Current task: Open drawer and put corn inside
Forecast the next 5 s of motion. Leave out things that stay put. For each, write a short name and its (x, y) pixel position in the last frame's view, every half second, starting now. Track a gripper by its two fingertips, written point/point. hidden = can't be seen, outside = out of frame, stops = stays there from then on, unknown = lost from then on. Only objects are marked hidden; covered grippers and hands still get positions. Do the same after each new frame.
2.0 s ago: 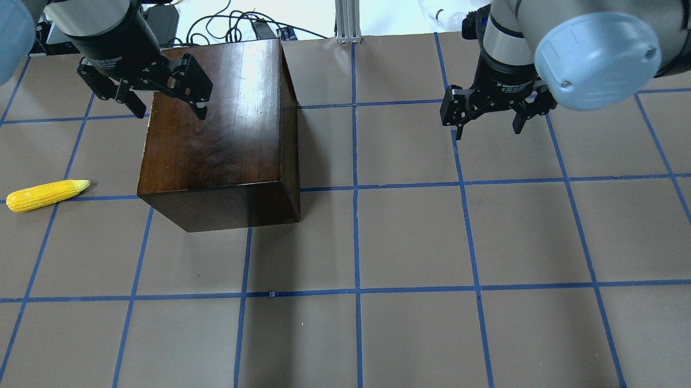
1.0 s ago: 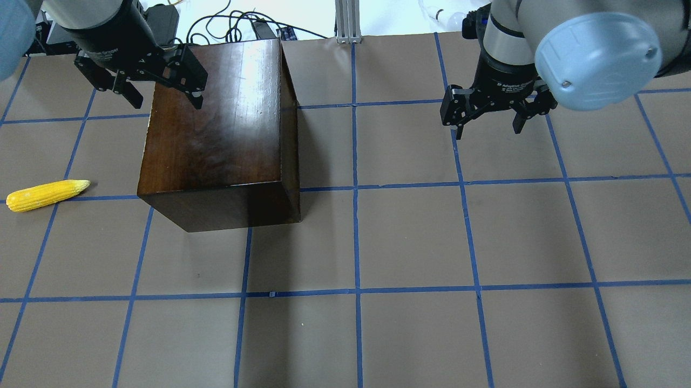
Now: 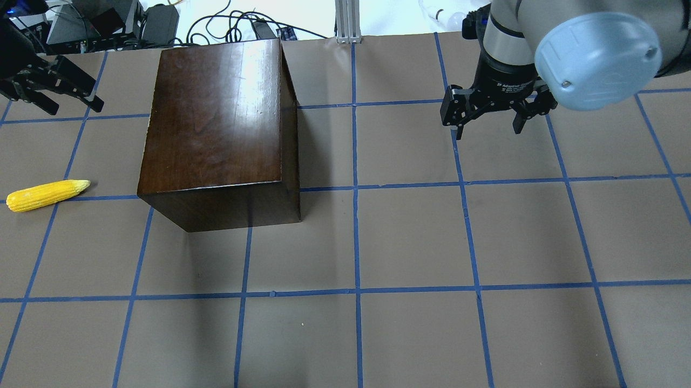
robot's left gripper: (59, 111)/(101, 108) (77, 123)/(110, 116) (99, 128)/(129, 116) (109, 136)/(138, 121) (113, 139)/(142, 124) (118, 140)/(146, 126) (121, 142)/(149, 130) (125, 146)/(152, 134) (129, 149)/(155, 137) (134, 147)/(161, 136) (135, 147)/(162, 136)

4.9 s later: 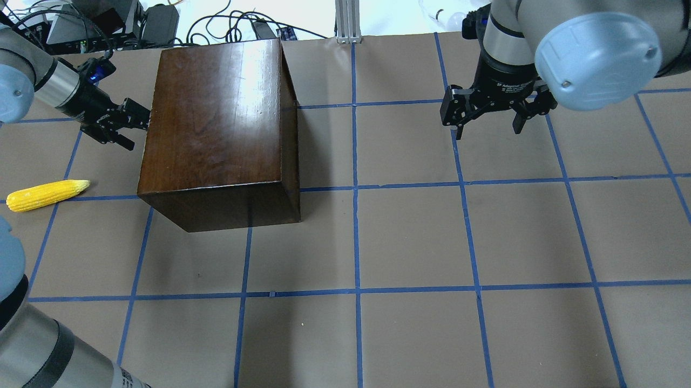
wooden drawer with white handle: hidden hidden (200, 133) (195, 133) (190, 134) (180, 136) (171, 138) (166, 139) (162, 139) (158, 140) (155, 141)
robot's left gripper: (135, 147)/(162, 136) (134, 147)/(161, 136) (129, 147)/(157, 137) (121, 147)/(150, 139) (113, 148)/(142, 139) (100, 150)/(130, 140) (90, 153)/(120, 143) (84, 153)/(115, 144) (78, 154)/(108, 145) (73, 153)/(104, 144) (71, 153)/(102, 145)

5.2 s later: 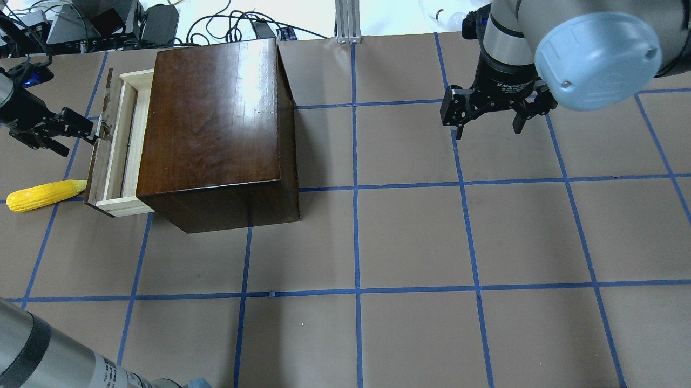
yellow corn cob: (46, 195) (46, 195) (46, 195) (46, 195) (46, 195) (46, 195) (46, 195) (46, 195) (46, 194) (45, 191) (38, 181)
robot's left gripper: (69, 153)/(100, 145) (62, 152)/(93, 144) (41, 148)/(74, 146) (20, 164)/(47, 173) (14, 172)/(33, 191) (23, 182)/(33, 206) (29, 184)/(31, 211) (42, 178)/(41, 208) (45, 179)/(43, 208) (47, 188)/(46, 201) (39, 181)/(39, 190)

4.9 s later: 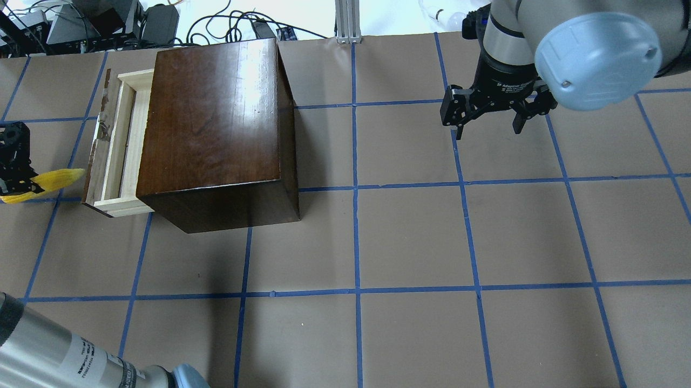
yellow corn cob: (40, 185) (29, 153) (36, 115) (65, 95) (88, 105) (111, 116) (121, 124) (128, 133) (134, 141) stops
robot's left gripper: (42, 184)/(42, 193) (28, 155)/(30, 163) (26, 112)/(34, 119) (68, 95)/(80, 96) (103, 107)/(115, 106) (112, 118)/(124, 116) (100, 119)/(131, 115) (81, 107)/(126, 102) (102, 87)/(151, 85) (154, 101)/(208, 103) (152, 108)/(208, 110)

